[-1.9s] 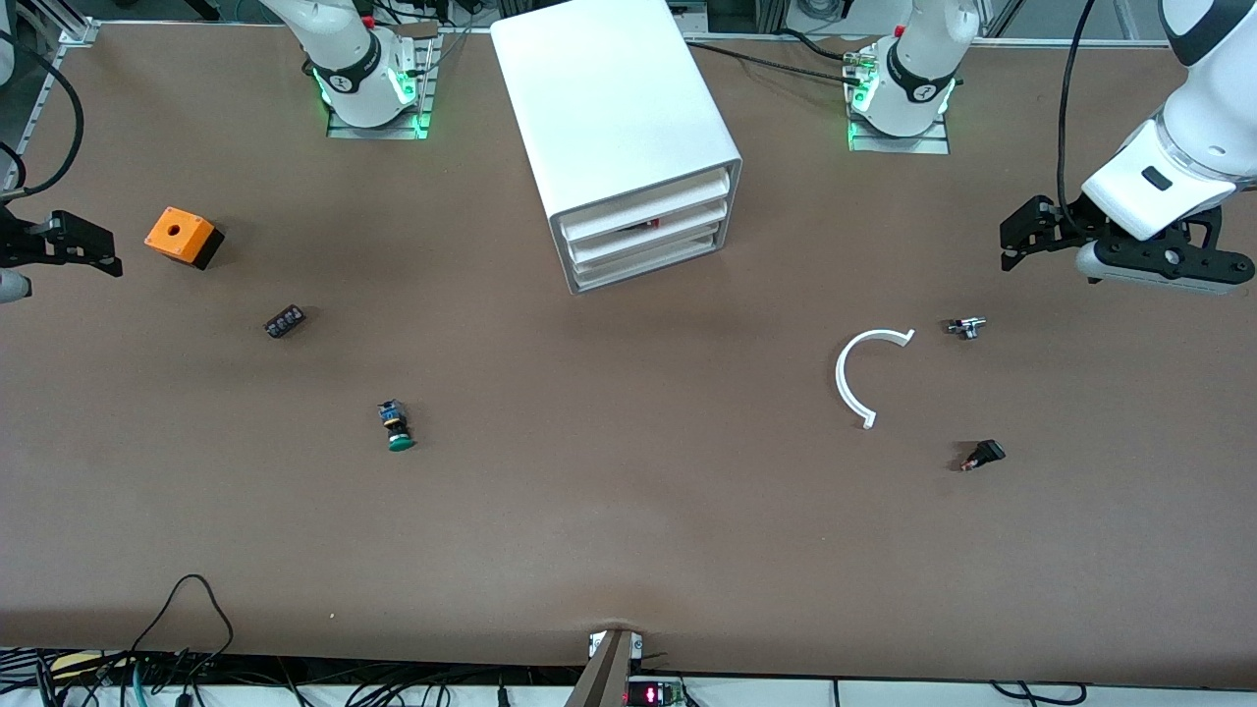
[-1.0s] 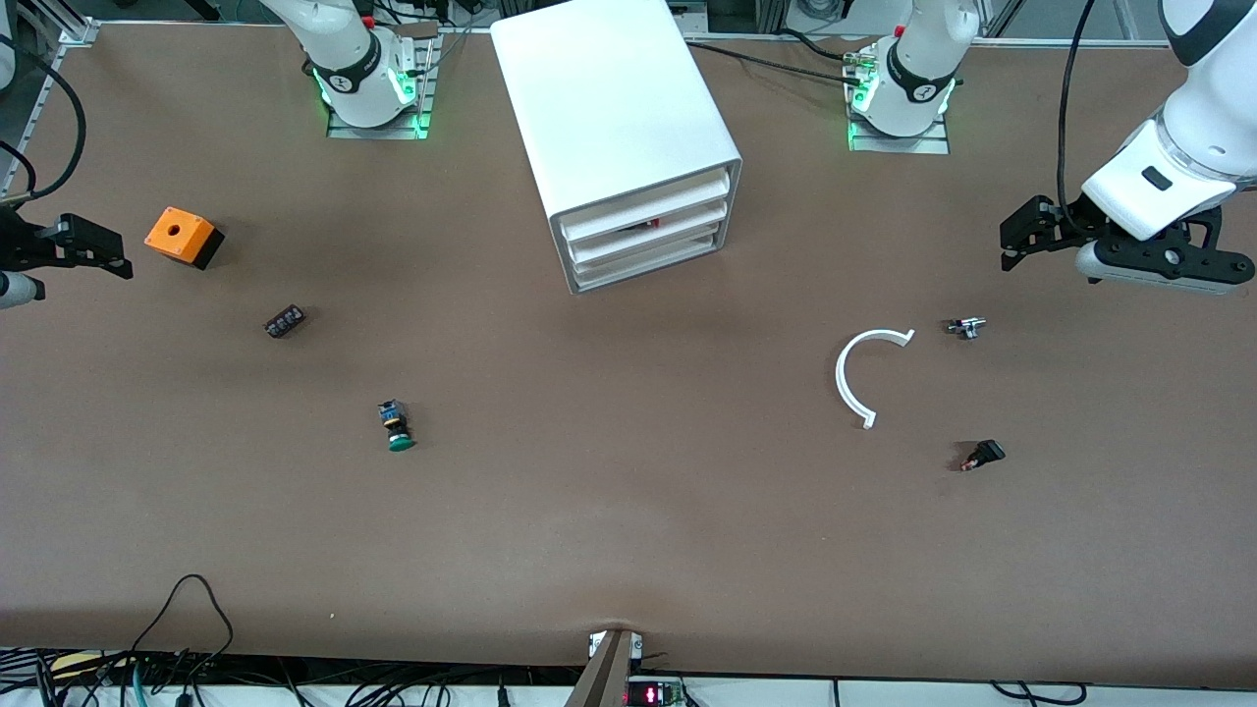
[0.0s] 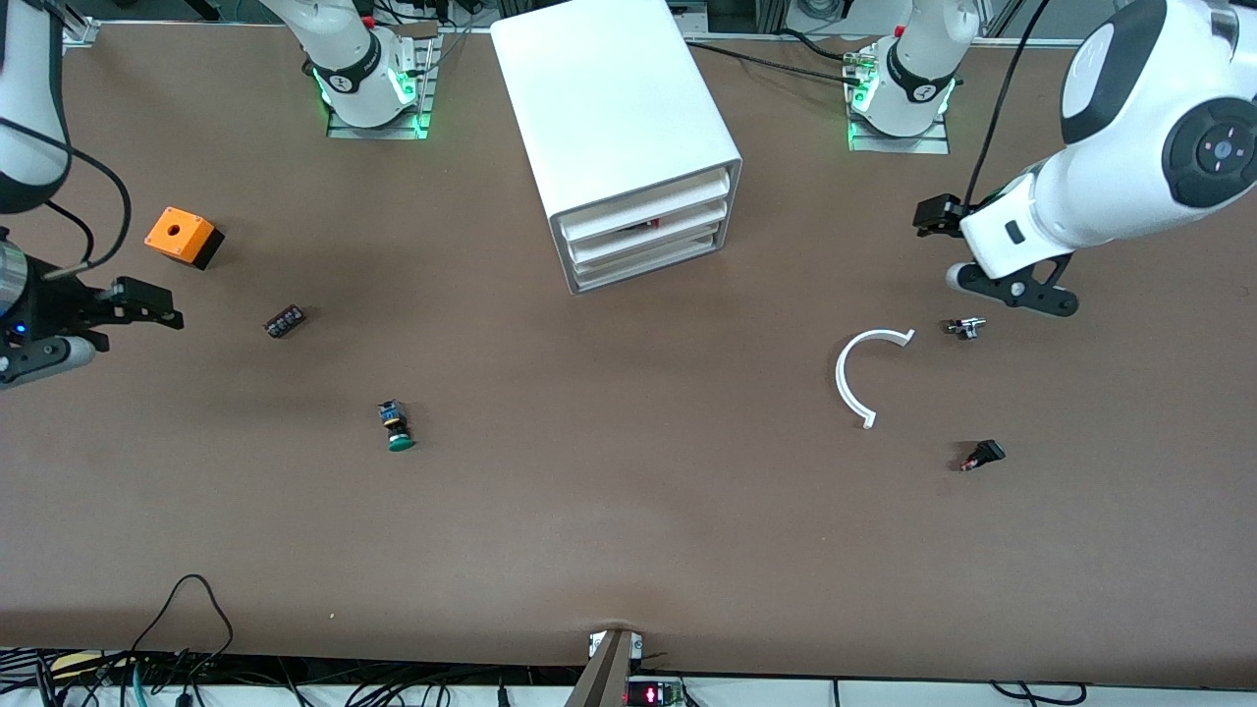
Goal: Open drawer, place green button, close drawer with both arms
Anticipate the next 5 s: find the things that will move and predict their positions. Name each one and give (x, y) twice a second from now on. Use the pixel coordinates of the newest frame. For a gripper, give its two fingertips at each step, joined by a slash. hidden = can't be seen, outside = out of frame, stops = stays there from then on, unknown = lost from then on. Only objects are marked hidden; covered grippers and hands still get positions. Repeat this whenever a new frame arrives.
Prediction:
robot's left gripper: (920, 229)/(986, 248) (805, 210)/(855, 236) (742, 252)/(778, 281) (782, 286)/(802, 320) (740, 281)/(745, 316) (698, 265)/(699, 297) (672, 250)/(673, 278) (657, 240)/(657, 257) (651, 236)/(651, 240) (651, 238)/(651, 241) (658, 256)/(658, 259)
robot's right gripper: (111, 344)/(179, 324) (137, 373)/(202, 349) (220, 411)/(278, 383) (253, 439)/(310, 412) (316, 453)/(367, 426) (357, 435)/(404, 409) (359, 429)/(405, 404) (364, 429)/(403, 408) (375, 426)/(396, 415) stops

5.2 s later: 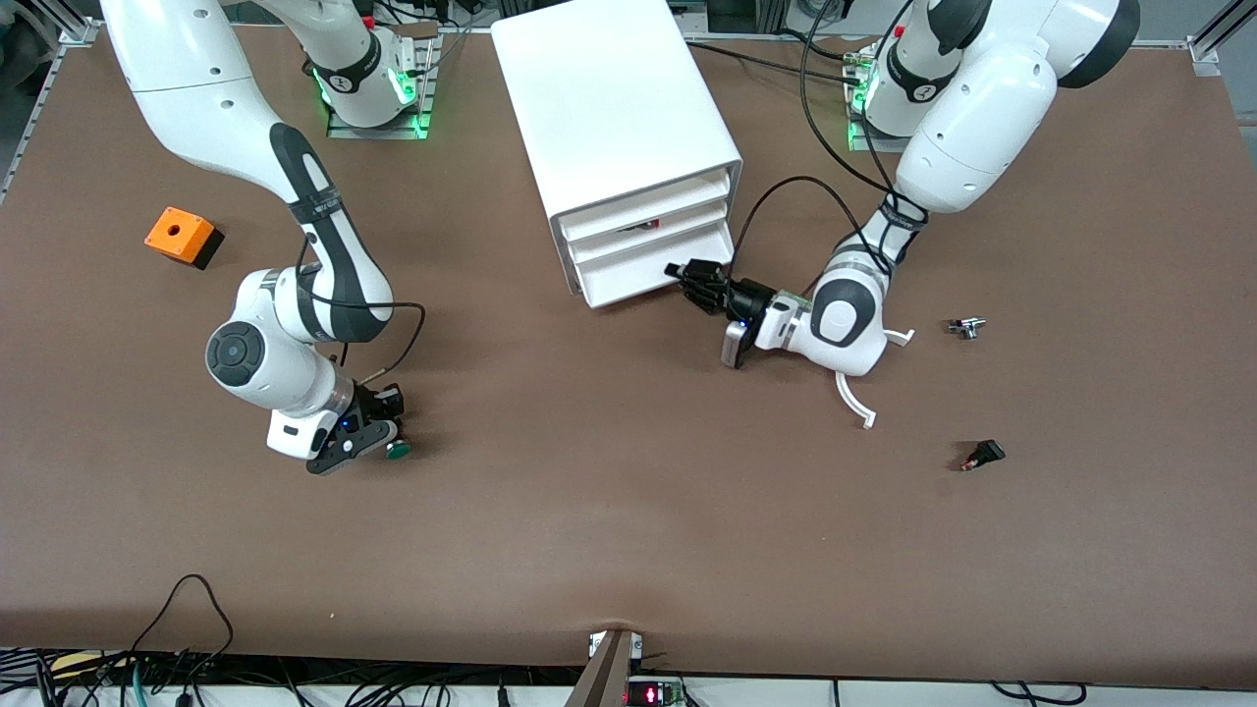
green push button: (393, 432) (387, 448) (377, 450) (430, 434) (511, 396) (554, 375) hidden hidden hidden hidden hidden
robot's left gripper: (664, 269)/(664, 272) (673, 293)/(673, 296) (683, 302)/(684, 323) (712, 314)/(719, 343) (760, 316)/(793, 341) (849, 338)/(907, 362) (936, 311)/(1011, 336) (944, 314)/(1023, 328) (937, 298)/(1015, 311) stops
robot's right gripper: (377, 431)/(394, 422) (370, 444)/(388, 435) (357, 446)/(376, 434) (409, 430)/(428, 418) (493, 389)/(512, 376) (557, 345)/(576, 335) (601, 310)/(619, 300) (613, 302)/(630, 293) (623, 297)/(635, 282) (640, 286)/(647, 269) (640, 293)/(645, 275)

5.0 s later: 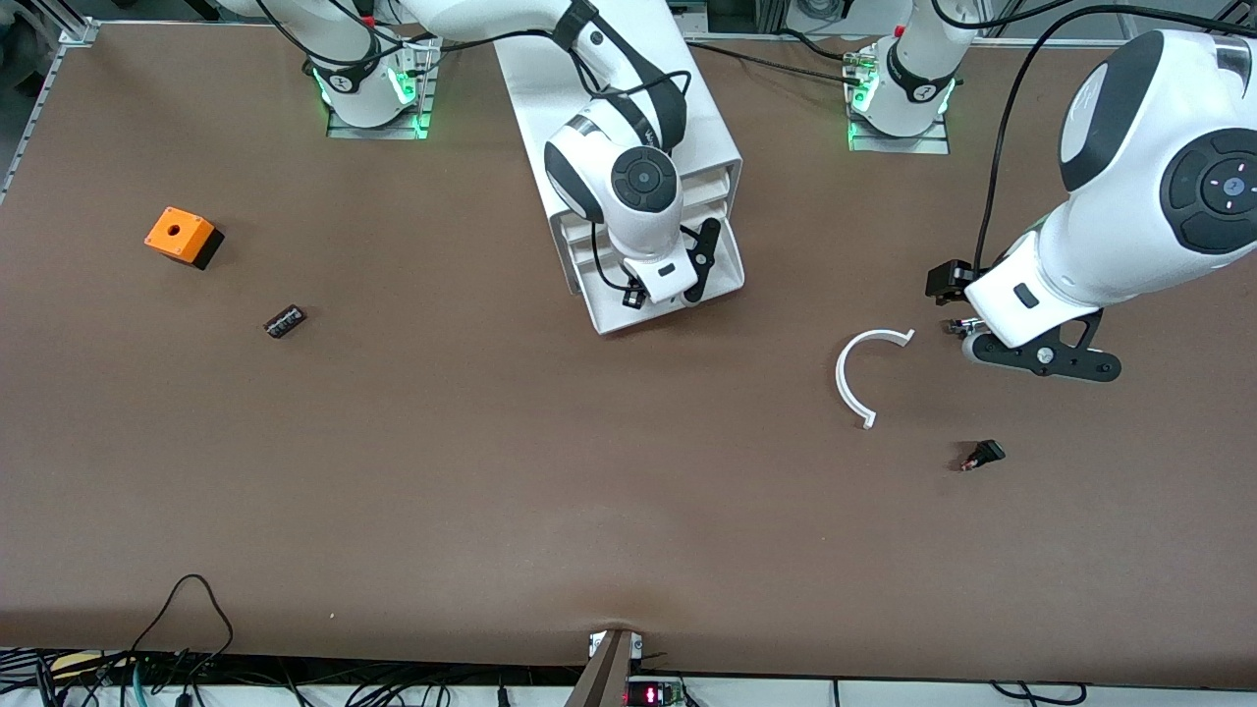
robot's left gripper: (941, 297)/(1019, 309) (941, 296)/(1019, 308) (941, 295)/(1019, 308) (941, 295)/(1019, 308) (911, 292)/(985, 308) (812, 364)/(877, 376) (699, 375)/(758, 374) (657, 354)/(710, 353) (641, 333)/(693, 332) (627, 335)/(678, 330) (624, 323)/(673, 316)
robot's right gripper: (640, 293)/(645, 275) (649, 309)/(653, 291) (643, 321)/(653, 285) (638, 327)/(654, 274) (613, 343)/(635, 288) (541, 348)/(578, 289) (414, 398)/(473, 349) (228, 406)/(299, 377) (119, 370)/(194, 348) (69, 333)/(148, 311) (48, 287)/(129, 265)

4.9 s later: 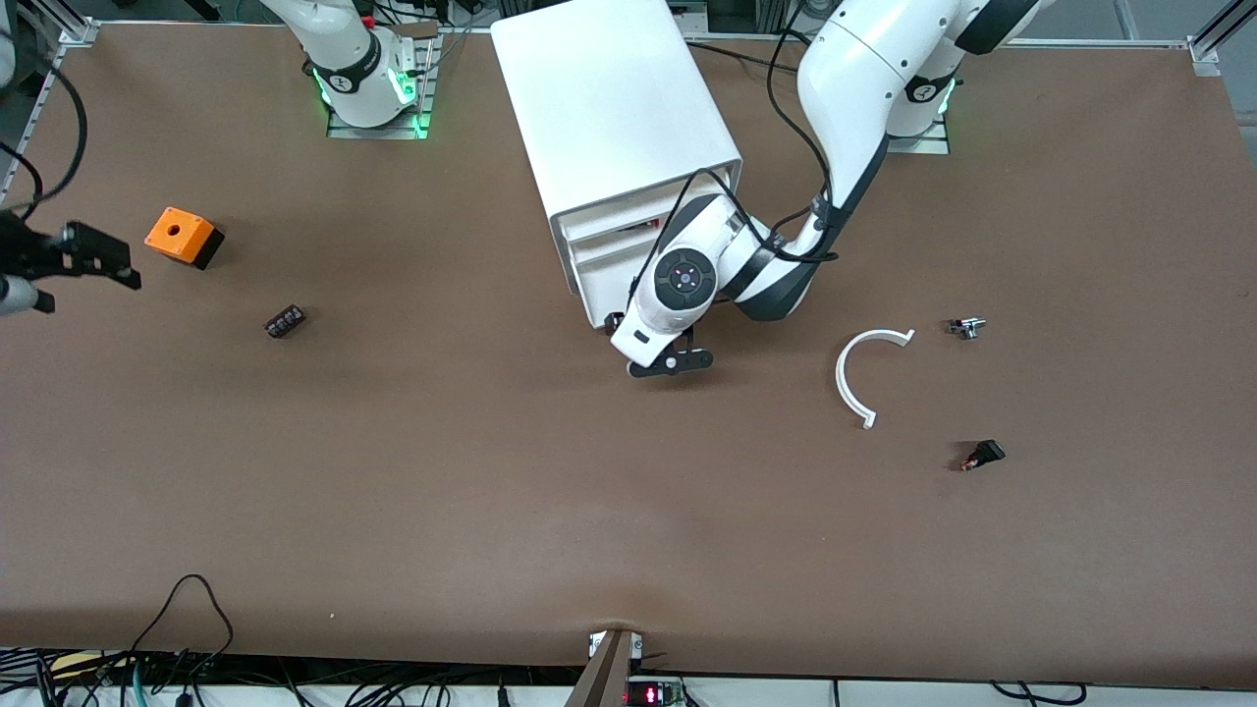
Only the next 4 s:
white drawer: (658, 271) (650, 255) (647, 248) stops
robot's left gripper: (623, 329)/(673, 322) (630, 300)/(681, 292) (622, 282)/(672, 275) (622, 274)/(672, 267) (666, 326)/(722, 316) (801, 355)/(868, 353) (946, 349)/(1020, 356) (1027, 324)/(1105, 322) (1028, 286)/(1105, 288)
robot's right gripper: (58, 312)/(136, 292) (46, 277)/(127, 257) (39, 276)/(119, 262) (43, 273)/(122, 259) (42, 272)/(120, 259) (48, 280)/(126, 267) (46, 272)/(125, 259) (57, 261)/(133, 244) (52, 261)/(129, 244)

